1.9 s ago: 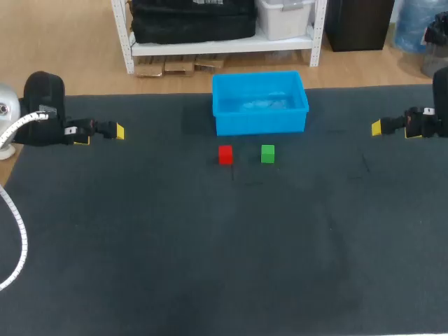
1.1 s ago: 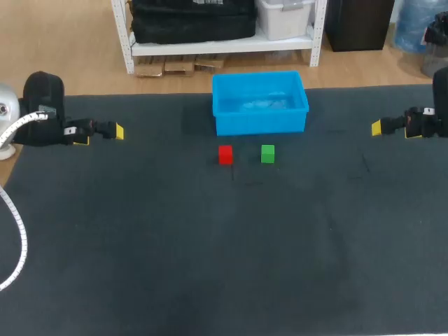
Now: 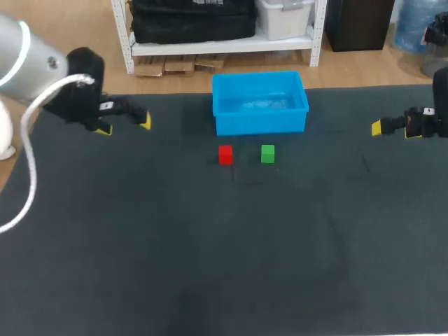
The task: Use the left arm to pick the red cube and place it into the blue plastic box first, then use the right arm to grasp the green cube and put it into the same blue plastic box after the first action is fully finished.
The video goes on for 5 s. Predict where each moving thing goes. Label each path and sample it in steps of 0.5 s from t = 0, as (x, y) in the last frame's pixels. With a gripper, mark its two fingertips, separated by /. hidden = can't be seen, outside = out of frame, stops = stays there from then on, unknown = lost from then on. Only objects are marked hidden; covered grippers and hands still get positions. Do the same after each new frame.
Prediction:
left gripper: (111, 134)/(150, 129) (138, 132)/(181, 128) (160, 127)/(204, 123) (173, 132)/(217, 130) (178, 132)/(222, 131) (183, 136)/(226, 136) (188, 139)/(230, 139) (192, 142)/(234, 142) (197, 145)/(237, 145) (199, 148)/(239, 148) (198, 153)/(239, 153)

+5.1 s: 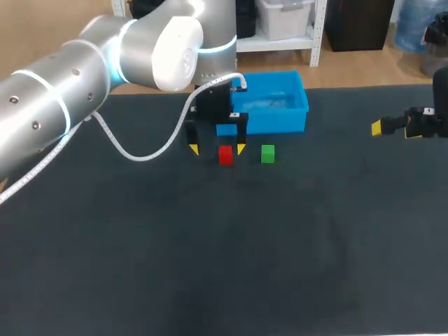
red cube: (225, 155) (225, 155) (225, 155) (225, 155) (225, 155) (225, 155) (225, 155) (224, 154) (223, 146) (220, 134) (216, 124)
left gripper: (198, 155)/(239, 154) (200, 154)/(240, 153) (202, 157)/(242, 156) (202, 160)/(241, 161) (203, 159)/(243, 160) (207, 159)/(240, 160) (212, 159)/(237, 160) (215, 158)/(233, 158) (215, 150)/(231, 150) (213, 139)/(229, 139) (208, 130)/(224, 129)

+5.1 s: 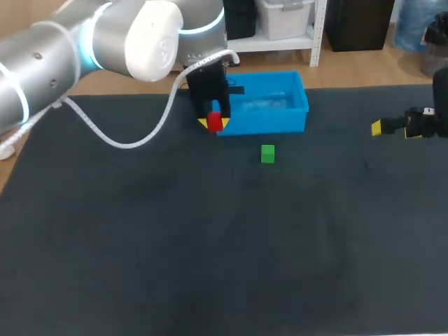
red cube: (215, 122) (209, 107) (213, 95) (217, 83) (223, 75) (228, 71) (234, 66) (239, 64) (237, 71) (238, 76) (236, 109)
left gripper: (207, 128)/(223, 127) (203, 114)/(219, 113) (207, 102)/(223, 102) (211, 91)/(227, 91) (216, 83)/(232, 84) (221, 78)/(238, 79) (227, 73)/(244, 74) (232, 71)/(248, 72) (230, 77)/(245, 78) (230, 82)/(246, 84) (227, 84)/(252, 88)

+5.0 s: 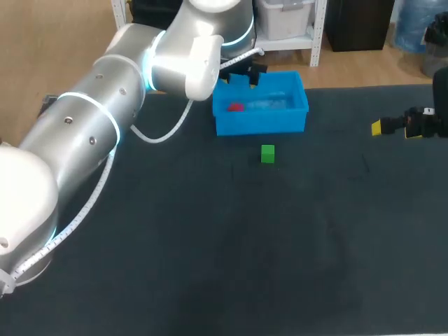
red cube: (236, 109) (227, 109) stops
left gripper: (227, 84)/(252, 88) (222, 83)/(257, 89) (220, 81)/(257, 86) (215, 79)/(254, 84) (208, 78)/(247, 82) (198, 81)/(237, 81) (189, 93)/(227, 93) (182, 105)/(219, 104) (173, 115)/(209, 114) (158, 121)/(192, 123) (150, 125)/(182, 130)

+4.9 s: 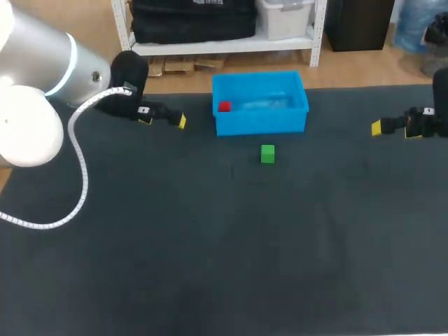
left gripper: (150, 124)/(183, 128) (148, 127)/(178, 136) stops
right gripper: (372, 134)/(406, 137) (372, 134)/(406, 137) (372, 134)/(406, 137) (370, 136)/(404, 139) (355, 139)/(389, 142) (334, 142)/(371, 146) (321, 148)/(361, 150) (310, 150)/(351, 152) (298, 147)/(339, 147) (285, 144)/(327, 143) (272, 144)/(313, 141)

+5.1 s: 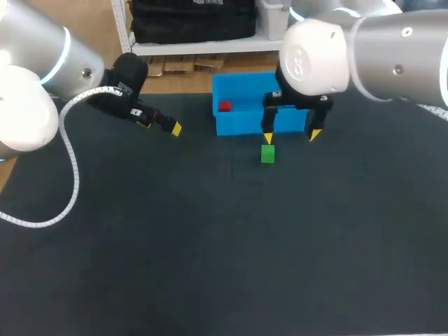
green cube: (267, 154) (267, 154) (267, 154) (267, 154) (267, 154) (267, 154) (267, 154) (267, 154) (270, 152) (273, 150) (276, 148)
right gripper: (270, 144)/(310, 141) (260, 145)/(300, 140) (258, 150)/(295, 145) (255, 152)/(293, 147) (253, 155)/(290, 149) (251, 157)/(288, 152) (251, 161)/(288, 157) (250, 164)/(287, 158) (255, 162)/(286, 157) (262, 160)/(285, 156) (268, 158)/(283, 155)

